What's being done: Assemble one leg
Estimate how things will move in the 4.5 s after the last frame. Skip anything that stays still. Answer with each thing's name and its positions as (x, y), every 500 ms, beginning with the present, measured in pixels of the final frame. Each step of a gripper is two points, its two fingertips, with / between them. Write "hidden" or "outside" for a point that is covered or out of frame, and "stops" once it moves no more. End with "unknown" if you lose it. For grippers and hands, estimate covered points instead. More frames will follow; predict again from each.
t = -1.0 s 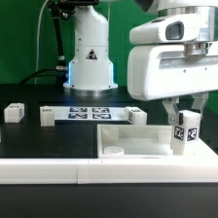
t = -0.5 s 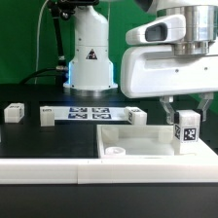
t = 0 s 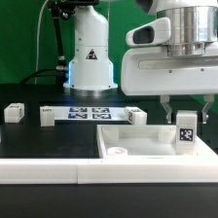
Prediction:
gripper: (178, 123)/(197, 123) (179, 122)/(196, 123) (177, 122)/(199, 124) (168, 122)/(210, 123) (168, 124)/(209, 121) (172, 127)/(203, 122) (174, 128)/(199, 122) (180, 126)/(194, 124) (177, 125)/(195, 124) (175, 125)/(194, 125)

